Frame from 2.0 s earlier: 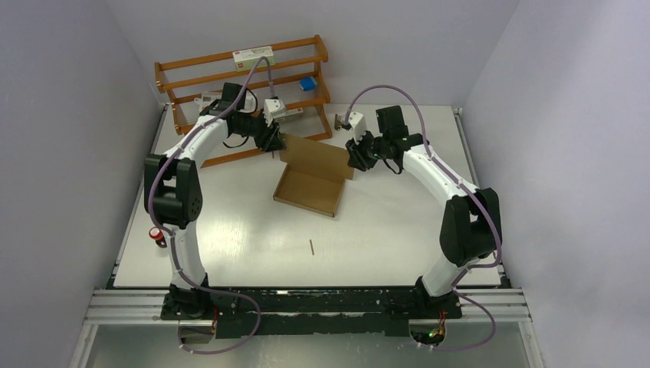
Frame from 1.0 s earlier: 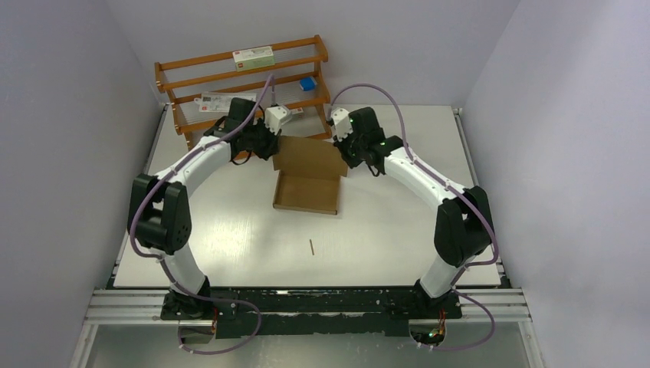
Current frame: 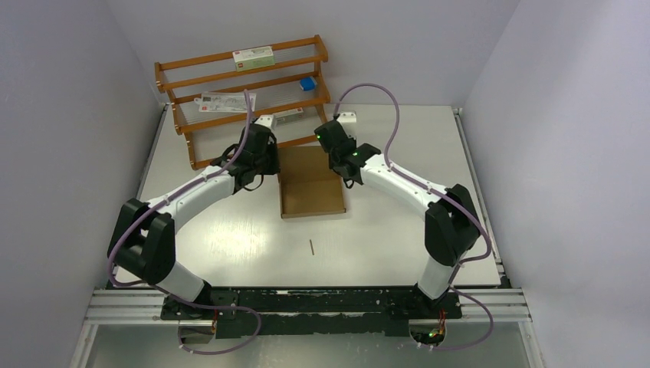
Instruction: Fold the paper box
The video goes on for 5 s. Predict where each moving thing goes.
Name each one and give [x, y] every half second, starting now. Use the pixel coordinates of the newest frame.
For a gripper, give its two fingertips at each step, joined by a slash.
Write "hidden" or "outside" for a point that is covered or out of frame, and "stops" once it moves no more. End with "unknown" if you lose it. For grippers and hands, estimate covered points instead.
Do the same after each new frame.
robot's left gripper: [280, 163]/[280, 163] [279, 162]/[283, 162] [263, 161]/[276, 163] [266, 167]/[275, 173] [277, 171]/[282, 176] [277, 166]/[282, 171] [278, 159]/[283, 166] [286, 162]/[288, 165] [287, 164]/[287, 165] [288, 168]/[289, 169] [288, 173]/[289, 173]
robot's right gripper: [341, 159]/[341, 159] [341, 160]/[341, 160] [338, 169]/[357, 164] [343, 178]/[361, 167] [346, 179]/[356, 172] [345, 181]/[348, 179] [348, 182]/[352, 179] [352, 184]/[352, 184] [351, 181]/[351, 181] stops

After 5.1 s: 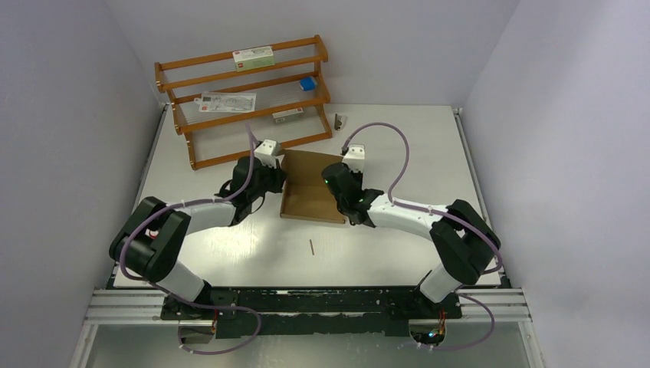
brown cardboard box: [314, 187] [309, 198] [310, 201] [310, 199] [310, 199] [310, 199] [310, 199] [309, 198] [307, 196] [306, 195] [305, 192]
robot's left gripper: [288, 174]/[289, 174] [288, 194]/[289, 194] [285, 202]/[288, 203] [260, 205]/[276, 207] [245, 191]/[265, 190] [253, 193]/[271, 195] [261, 194]/[274, 197] [266, 200]/[275, 202] [258, 189]/[271, 194] [261, 175]/[271, 181] [271, 180]/[271, 180]
robot's right gripper: [346, 179]/[346, 179] [344, 193]/[344, 193] [337, 201]/[342, 201] [332, 200]/[352, 196] [344, 165]/[363, 154] [340, 168]/[352, 154] [338, 169]/[342, 162] [338, 176]/[340, 174] stops

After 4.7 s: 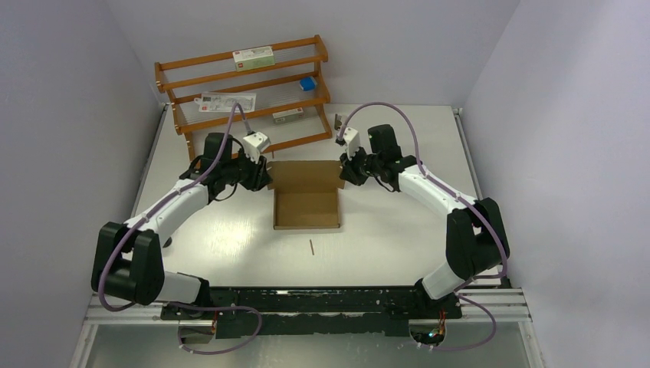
brown cardboard box: [306, 194] [305, 190] [306, 182] [306, 186] [303, 194] [302, 203] [302, 205] stops
robot's left gripper: [266, 176]/[272, 180] [272, 178]/[272, 178] [275, 165]/[276, 165] [278, 169]/[278, 169] [275, 178]/[276, 178] [274, 187]/[275, 187] [277, 205]/[277, 205] [268, 216]/[272, 215] [245, 217]/[262, 213] [240, 190]/[261, 184] [257, 191]/[276, 186]
robot's right gripper: [340, 176]/[341, 175] [339, 176]/[339, 176] [338, 165]/[338, 165] [338, 171]/[338, 171] [336, 180]/[336, 180] [336, 191]/[336, 191] [335, 200]/[336, 200] [336, 211]/[340, 210] [329, 211]/[354, 208] [327, 189]/[356, 187] [330, 187]/[353, 192]

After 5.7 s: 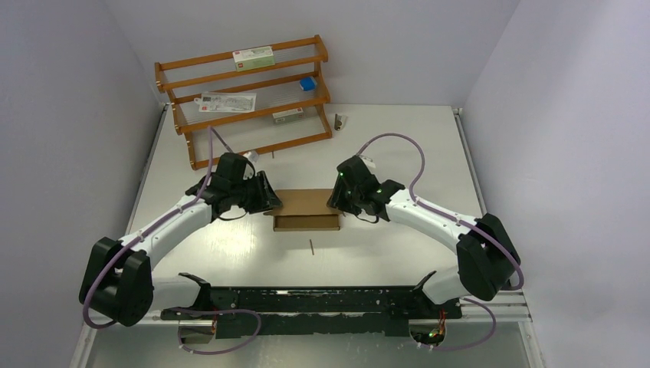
robot's left gripper: [274, 207]/[283, 204] [274, 212]/[280, 210] [276, 221]/[281, 219] [265, 218]/[276, 216] [267, 215]/[281, 212] [275, 222]/[279, 222] [275, 215]/[282, 214] [278, 211]/[283, 210] [271, 191]/[279, 190] [245, 180]/[266, 178] [243, 206]/[262, 201]
robot's right gripper: [328, 203]/[339, 206] [329, 208]/[338, 210] [330, 210]/[337, 211] [330, 209]/[343, 210] [329, 209]/[341, 210] [331, 214]/[338, 214] [336, 210]/[343, 210] [336, 214]/[344, 214] [337, 199]/[354, 195] [310, 213]/[328, 194] [301, 229]/[312, 207]

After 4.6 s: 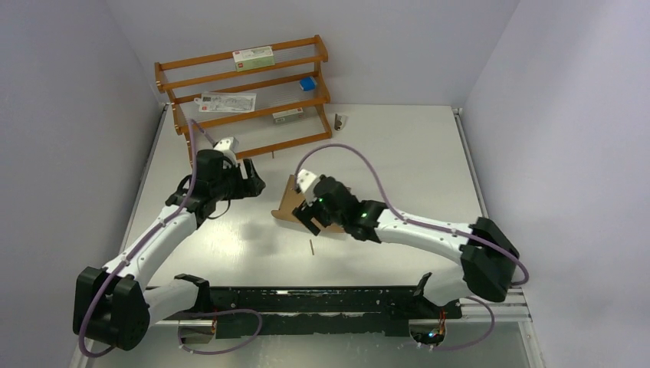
brown cardboard box: [313, 204] [316, 203] [315, 203] [313, 204] [310, 202] [311, 196] [312, 190] [305, 199] stops
robot's left gripper: [243, 185]/[264, 183] [244, 211]/[263, 205] [248, 216]/[266, 210] [248, 199]/[266, 194] [239, 183]/[259, 177] [230, 156]/[252, 155] [246, 165]/[265, 169] [251, 155]/[269, 160] [252, 160]/[269, 166] stops
robot's right gripper: [306, 218]/[322, 197] [303, 227]/[313, 206] [309, 220]/[313, 210] [306, 218]/[308, 215] [305, 212]/[305, 210] [308, 188]/[308, 188] [309, 189]/[309, 188] [305, 191]/[305, 190] [303, 188]/[307, 183] [320, 172]/[333, 165] [328, 197]/[342, 194]

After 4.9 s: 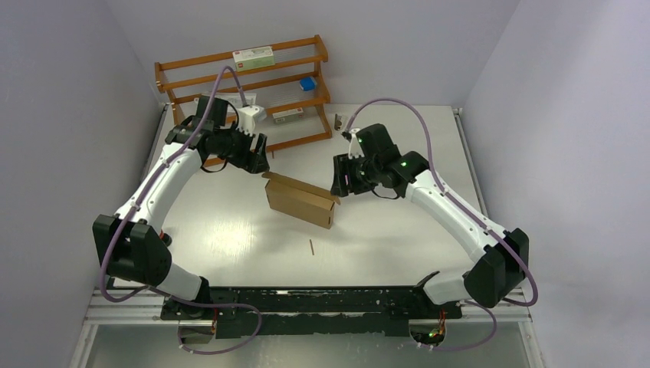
robot's left gripper: [254, 160]/[270, 168] [256, 163]/[270, 171] [258, 164]/[272, 173] [260, 165]/[272, 173] [263, 168]/[273, 176] [272, 172]/[273, 173] [270, 185]/[270, 185] [271, 195]/[271, 196] [273, 194]/[274, 194] stops

